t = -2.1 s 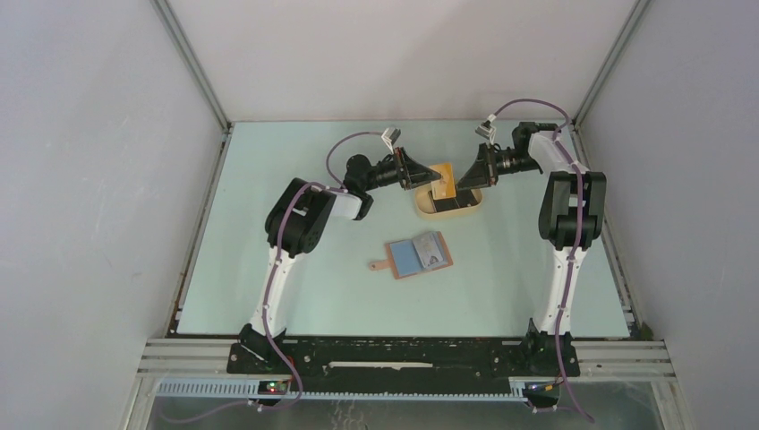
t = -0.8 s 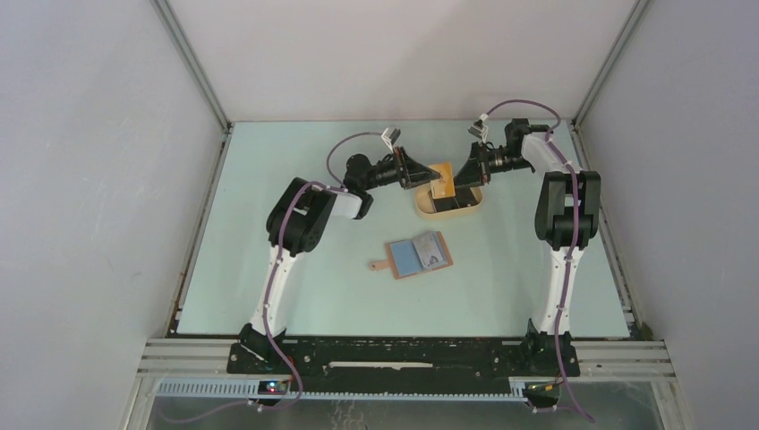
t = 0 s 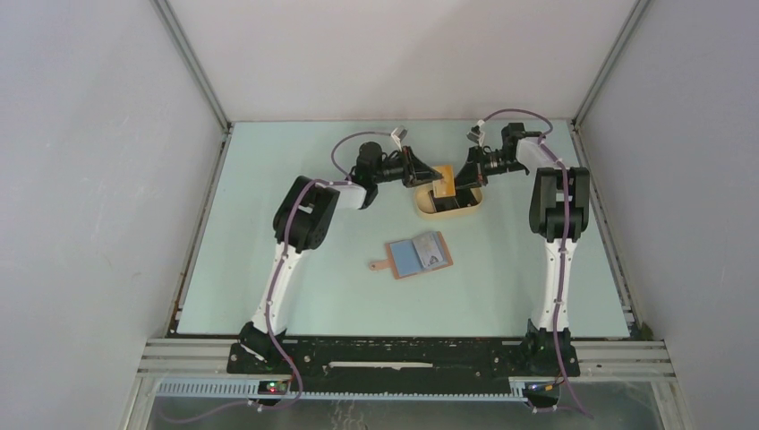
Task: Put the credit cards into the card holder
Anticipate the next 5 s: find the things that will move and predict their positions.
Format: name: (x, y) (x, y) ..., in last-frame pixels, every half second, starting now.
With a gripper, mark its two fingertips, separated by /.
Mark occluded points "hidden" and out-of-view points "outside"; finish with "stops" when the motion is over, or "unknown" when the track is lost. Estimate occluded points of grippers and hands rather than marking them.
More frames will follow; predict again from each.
orange credit card: (444, 182) (440, 191) (435, 202) stops
black credit card: (446, 201) (446, 193) (447, 181) (449, 194) (445, 227) (435, 262) (432, 268) (431, 270) (436, 265) stops
robot's left gripper: (442, 177)/(442, 177) (440, 182)/(442, 181) (435, 180)/(439, 177) (416, 183)/(424, 182) (388, 219)/(400, 238) (397, 255)/(406, 286) (422, 257)/(427, 275) (430, 270)/(430, 270) stops
robot's right gripper: (448, 187)/(448, 187) (448, 189)/(448, 189) (455, 187)/(455, 187) (468, 177)/(468, 177) (448, 245)/(448, 245) (445, 267)/(445, 267) (441, 267)/(441, 267) (440, 269)/(440, 269) (441, 267)/(438, 250) (435, 255)/(434, 246) (439, 258)/(438, 252)

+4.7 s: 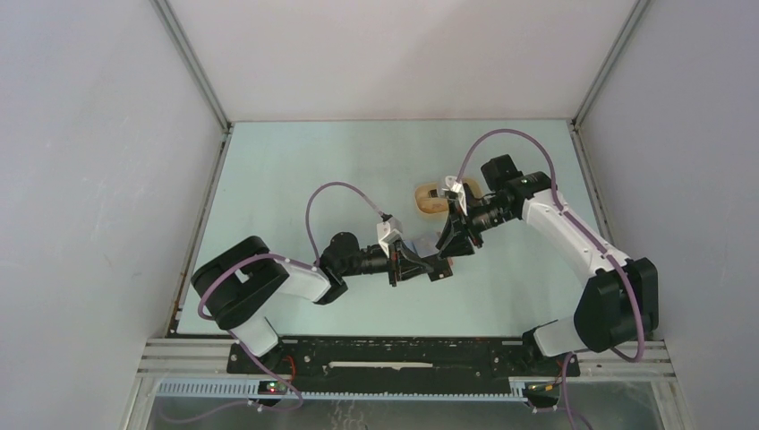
black credit card: (438, 267) (438, 266) (438, 254) (430, 248) (426, 247) stops
robot's left gripper: (433, 267)/(433, 267) (433, 266)/(433, 266) (406, 244)/(411, 250) (401, 255)/(401, 255) stops
robot's right gripper: (438, 256)/(436, 248) (439, 256)/(439, 256) (442, 243)/(442, 243) (434, 237)/(434, 237) (431, 237)/(431, 237) (434, 239)/(434, 239) (432, 238)/(432, 238) stops

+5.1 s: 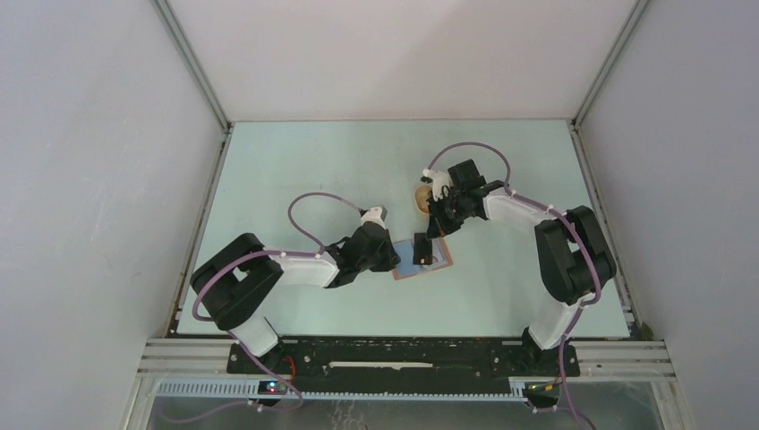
black credit card: (422, 248) (420, 253) (417, 254) (417, 255) (415, 256) (412, 257) (410, 258) stops
robot's right gripper: (428, 237)/(428, 237) (425, 241)/(425, 241) (423, 244)/(423, 244) (423, 244)/(423, 244) (422, 244)/(422, 244) (419, 244)/(419, 244) (412, 246)/(412, 246) (403, 252)/(410, 248) (406, 249)/(415, 243) (418, 245)/(418, 245) (417, 251)/(417, 251)

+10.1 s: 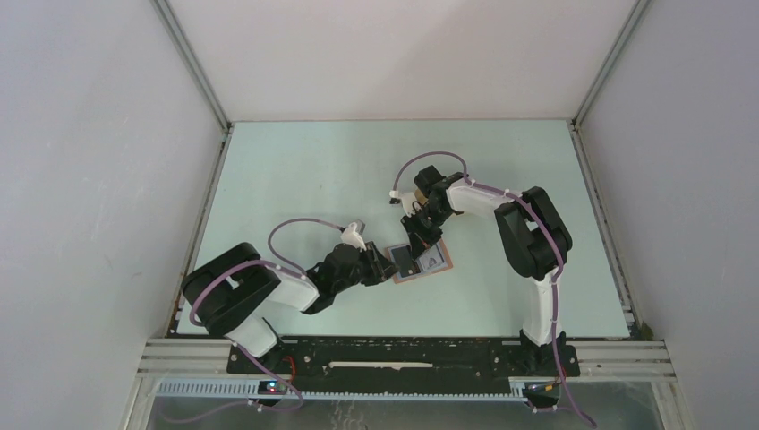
black credit card: (406, 261) (406, 261) (408, 261) (411, 259) (413, 257) (416, 255) stops
robot's left gripper: (394, 268)/(399, 267) (396, 268)/(400, 268) (399, 267)/(403, 267) (401, 264)/(405, 263) (405, 262)/(408, 261) (408, 258)/(411, 257) (408, 258)/(412, 257) (410, 256)/(413, 254) (410, 256)/(413, 255) (410, 256)/(416, 254) (414, 251)/(419, 250)
robot's right gripper: (414, 259)/(414, 259) (414, 259)/(414, 259) (415, 259)/(415, 259) (416, 252)/(417, 251) (416, 247)/(417, 246) (421, 237)/(423, 236) (424, 250)/(424, 250) (420, 254)/(420, 254) (420, 254)/(420, 254) (421, 253)/(421, 252) (427, 241)/(428, 240)

